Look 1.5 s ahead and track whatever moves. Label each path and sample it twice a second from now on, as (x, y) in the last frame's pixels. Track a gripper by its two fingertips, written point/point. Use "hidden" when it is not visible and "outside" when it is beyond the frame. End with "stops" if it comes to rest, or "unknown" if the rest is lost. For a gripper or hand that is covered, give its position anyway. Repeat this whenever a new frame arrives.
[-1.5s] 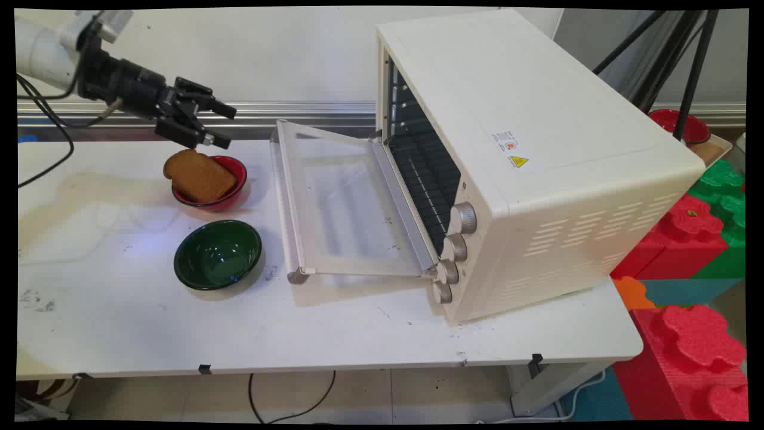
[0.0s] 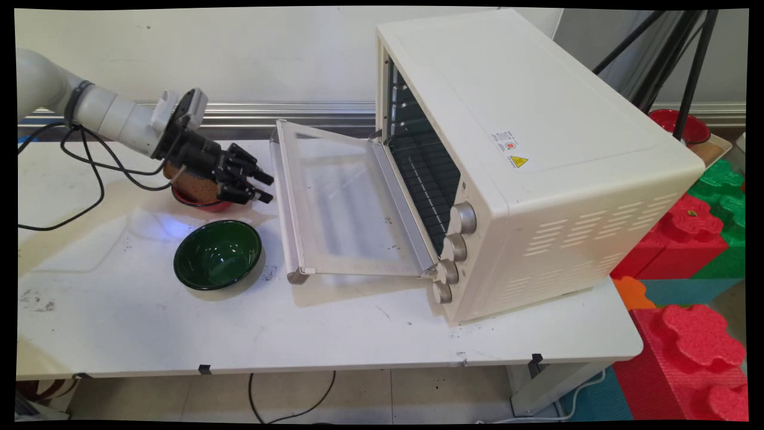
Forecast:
glass oven door: (343, 201) (343, 201) (345, 195) (357, 179)
black robot gripper: (272, 180)/(271, 198) (278, 190)/(278, 196) (283, 174)/(283, 179) (299, 138)/(299, 143)

